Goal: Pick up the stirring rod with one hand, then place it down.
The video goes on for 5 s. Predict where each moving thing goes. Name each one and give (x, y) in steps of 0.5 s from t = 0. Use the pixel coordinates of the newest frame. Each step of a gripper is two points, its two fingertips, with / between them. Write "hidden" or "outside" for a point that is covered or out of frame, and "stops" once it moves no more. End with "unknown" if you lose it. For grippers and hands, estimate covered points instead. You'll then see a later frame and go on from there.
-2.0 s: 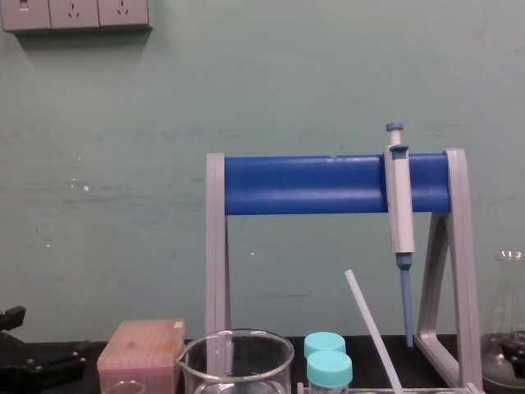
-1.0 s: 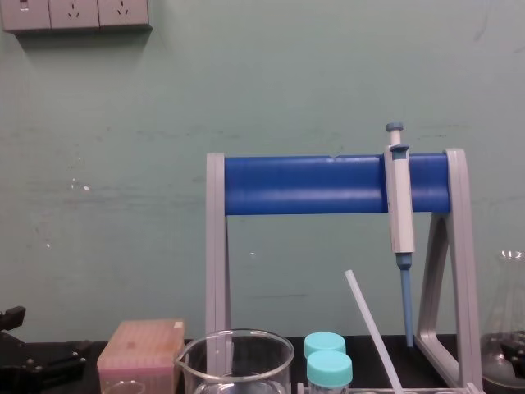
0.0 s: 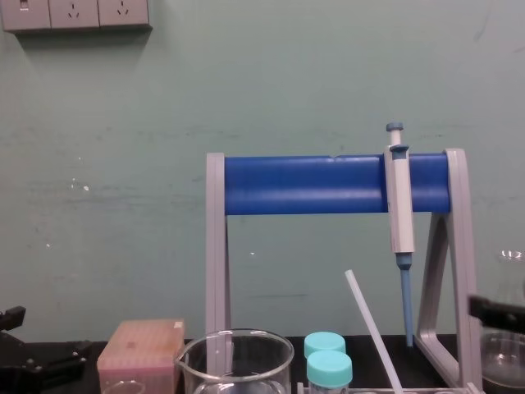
white stirring rod: (396, 387) (396, 387) (396, 387) (396, 387) (396, 387) (397, 387) (399, 384) (399, 360) (418, 296) (442, 160) (445, 151)
right gripper: (472, 306)/(523, 295) (381, 282)/(431, 269) (331, 308)/(383, 300) (328, 318)/(381, 306) (333, 315)/(374, 306) (345, 313)/(365, 308) (355, 307)/(363, 305) (361, 280)/(371, 278) (390, 214)/(401, 212) (428, 78)/(441, 78) (431, 67)/(443, 68)

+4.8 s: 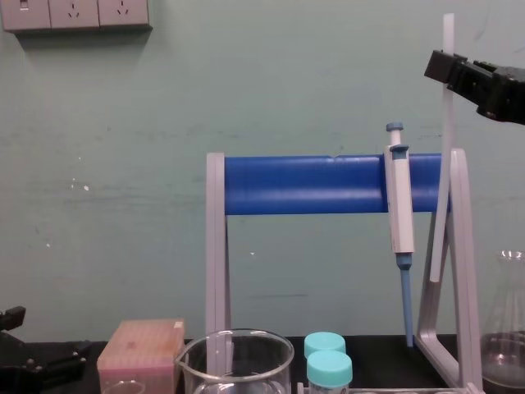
white stirring rod: (445, 148) (445, 155) (442, 161) (437, 167) (432, 173) (431, 179) (430, 185) (427, 201) (419, 253) (413, 302) (410, 339)
right gripper: (431, 64)/(444, 65) (430, 72)/(442, 72) (427, 78)/(440, 78) (422, 85)/(434, 85) (416, 90)/(428, 90) (414, 96)/(426, 96) (412, 102)/(424, 102) (408, 118)/(420, 117) (397, 171)/(410, 170) (388, 219)/(399, 218) (382, 258)/(393, 256)

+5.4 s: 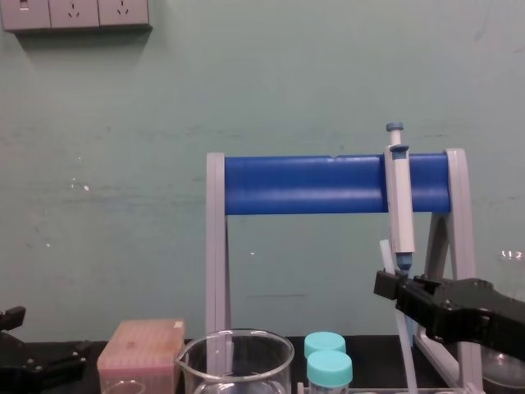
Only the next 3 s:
white stirring rod: (408, 364) (405, 369) (398, 372) (393, 383) stops
right gripper: (378, 283)/(389, 281) (374, 290)/(385, 287) (365, 290)/(385, 282) (356, 294)/(392, 278) (416, 279)/(472, 262) (466, 295)/(506, 280) (509, 319)/(523, 306)

